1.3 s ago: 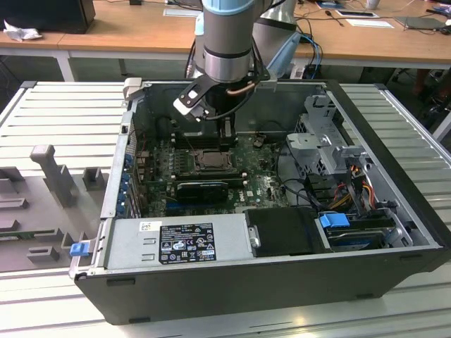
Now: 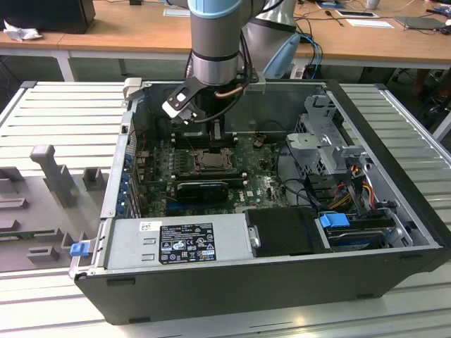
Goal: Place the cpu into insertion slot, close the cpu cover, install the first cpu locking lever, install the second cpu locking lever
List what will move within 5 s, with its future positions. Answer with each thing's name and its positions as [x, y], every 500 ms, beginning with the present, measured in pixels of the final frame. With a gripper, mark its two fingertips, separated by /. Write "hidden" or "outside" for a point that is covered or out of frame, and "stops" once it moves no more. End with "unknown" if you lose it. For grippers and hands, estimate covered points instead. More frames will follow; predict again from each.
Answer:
gripper: [215, 153]/[215, 153] [215, 149]/[215, 149] [215, 144]/[215, 144] [215, 143]/[215, 143] [216, 141]/[216, 141] stops

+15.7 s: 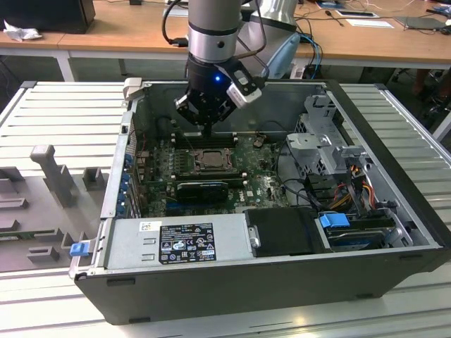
metal CPU locking lever: [190, 144] [190, 144] [190, 144] [190, 144] [190, 144] [190, 144] [191, 143] [192, 143] [193, 142] [195, 142] [203, 143]
gripper: [207, 138]/[207, 138] [206, 139]/[206, 139] [192, 139]/[192, 139] [181, 139]/[180, 139] [176, 139]/[176, 139] [175, 136]/[175, 136] [177, 134]/[177, 134] [186, 134]/[185, 134] [189, 134]/[188, 134] stops

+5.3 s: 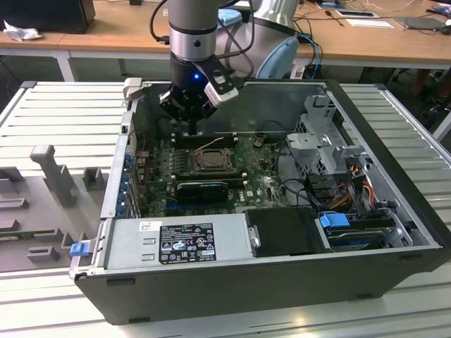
gripper: [192, 134]/[192, 134] [195, 134]/[194, 134] [197, 134]/[197, 134] [198, 134]/[198, 134] [199, 133]/[199, 133] [201, 135]/[201, 135] [205, 138]/[204, 138] [205, 139]/[205, 139] [205, 139]/[205, 139] [207, 139]/[207, 139] [209, 139]/[209, 139]

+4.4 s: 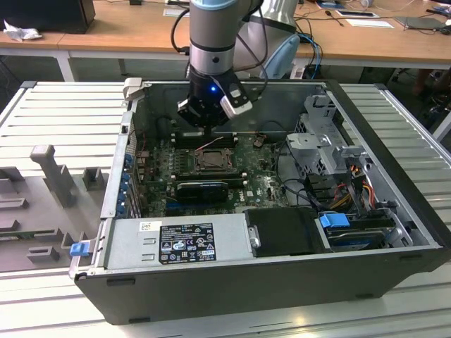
gripper: [207, 139]/[207, 139] [209, 139]/[209, 139] [211, 139]/[211, 139] [214, 140]/[214, 140] [215, 140]/[215, 140] [215, 141]/[215, 141] [217, 142]/[216, 142] [218, 144]/[218, 144] stops

